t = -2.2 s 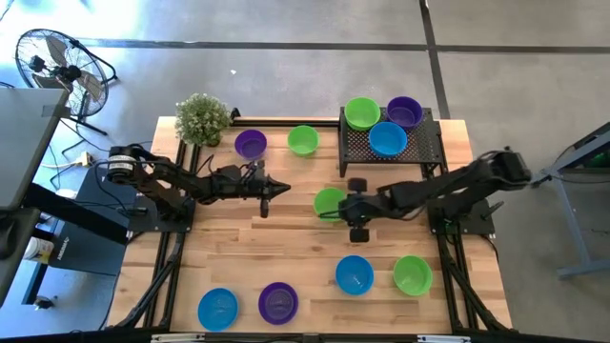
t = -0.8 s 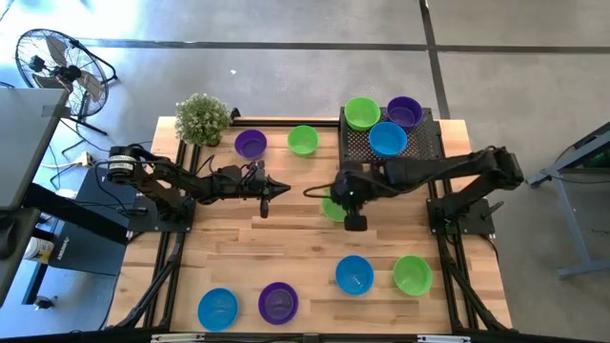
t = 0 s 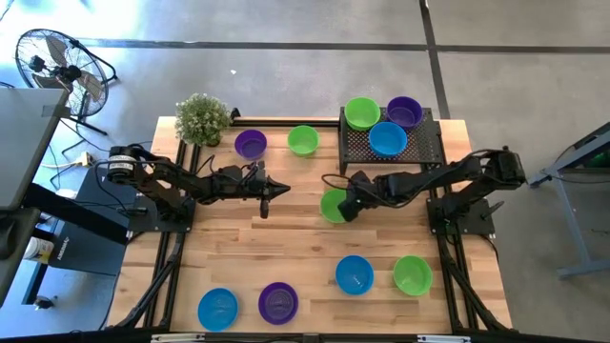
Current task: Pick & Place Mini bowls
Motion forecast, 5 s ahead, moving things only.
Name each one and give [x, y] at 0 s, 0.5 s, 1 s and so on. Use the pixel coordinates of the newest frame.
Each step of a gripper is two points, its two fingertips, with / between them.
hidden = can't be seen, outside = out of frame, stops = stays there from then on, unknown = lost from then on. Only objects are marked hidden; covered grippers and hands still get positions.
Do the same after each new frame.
green mini bowl: [336, 206] [334, 208] [336, 213] [342, 176] [347, 139] [360, 108] [364, 103] [363, 107] [362, 110] stops
robot's right gripper: [348, 202]/[353, 198] [346, 203]/[348, 201] [344, 205]/[344, 205] [333, 199]/[333, 199] [343, 141]/[343, 141] [372, 96]/[373, 96] [372, 94]/[372, 94] [372, 101]/[373, 101] [370, 100]/[372, 99] [373, 95]/[374, 94] [353, 104]/[353, 104]

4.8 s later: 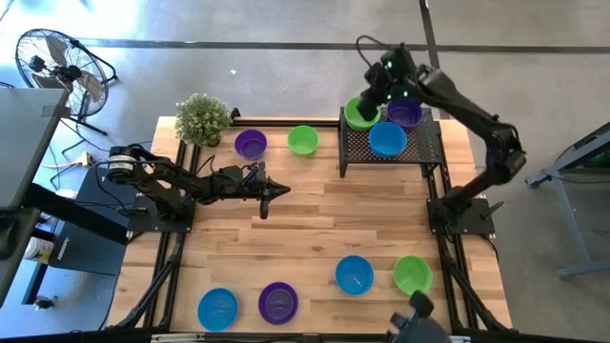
robot's left gripper: [291, 190]/[291, 190] [291, 190]/[291, 190] [291, 189]/[291, 189] [297, 193]/[297, 193] [304, 196]/[304, 197] [301, 216]/[301, 216] [286, 236]/[286, 239] [279, 262]/[281, 274] [276, 274]/[278, 286] [276, 275]/[277, 285] [275, 283]/[275, 285]
robot's right gripper: [361, 95]/[361, 95] [351, 127]/[351, 127] [357, 179]/[357, 179] [367, 193]/[367, 193] stops

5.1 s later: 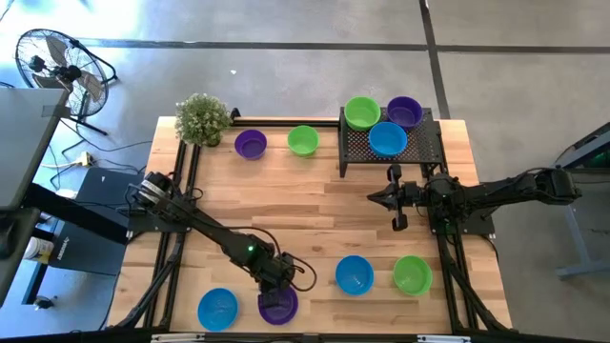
purple mini bowl: [277, 303] [276, 304] [290, 261] [321, 211] [328, 210] [330, 209] [330, 209] stops
robot's left gripper: [275, 284]/[275, 286] [276, 286]/[276, 287] [288, 243]/[288, 243] [320, 197]/[320, 197] [328, 194]/[328, 194] [325, 188]/[326, 193] [317, 189]/[317, 189] [301, 184]/[301, 184] stops
robot's right gripper: [368, 198]/[368, 197] [367, 196]/[367, 196] [367, 196]/[367, 196] [366, 195]/[366, 195] [366, 192]/[366, 192] [366, 191]/[366, 191] [363, 188]/[363, 188] [352, 195]/[353, 192] [343, 217]/[343, 207] [340, 227]/[337, 219] [338, 223]/[338, 223]

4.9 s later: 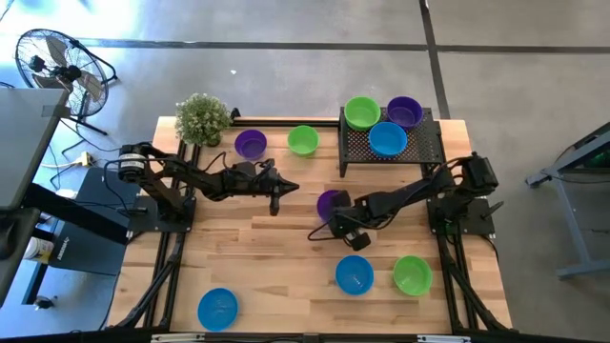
purple mini bowl: [334, 207] [335, 203] [371, 140] [398, 103] [407, 103] [406, 106] [405, 109] stops
robot's right gripper: [338, 224]/[338, 223] [339, 223]/[339, 223] [365, 166]/[365, 166] [395, 118]/[395, 118] stops

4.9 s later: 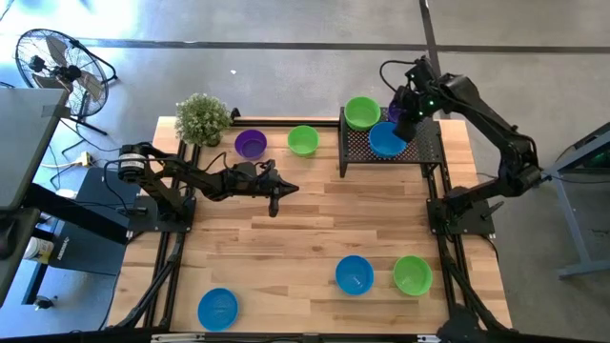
green mini bowl: [413, 275] [413, 275] [413, 275] [413, 275] [413, 275] [413, 275] [412, 274] [402, 259] [372, 217] [354, 205] [349, 196]
robot's right gripper: [397, 121]/[398, 119] [393, 116]/[393, 116] [392, 162]/[392, 162] [392, 210]/[393, 208] [403, 252]/[405, 243] [402, 265]/[401, 257] [398, 265]/[397, 261] [409, 241]/[409, 241] [381, 203]/[381, 203] [366, 202]/[366, 202] [362, 202]/[367, 197]

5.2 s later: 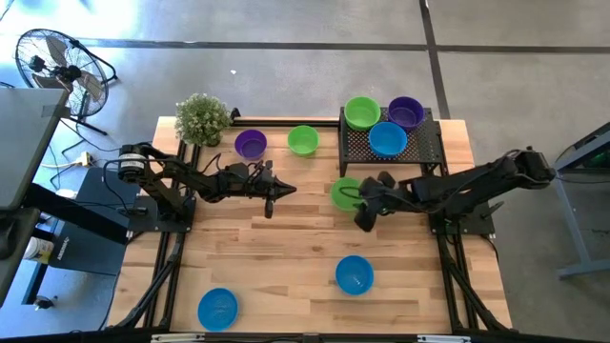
green mini bowl: [347, 194] [347, 194] [346, 196] [345, 200] [348, 158] [362, 104] [362, 107] stops
robot's right gripper: [353, 205]/[358, 196] [345, 216]/[346, 205] [344, 213]/[344, 211] [342, 217]/[342, 217] [345, 177]/[346, 177] [355, 120]/[356, 120] [356, 119]/[356, 119] [357, 120]/[357, 120] [356, 122]/[358, 117] [351, 120]/[351, 119] [344, 155]/[344, 154]

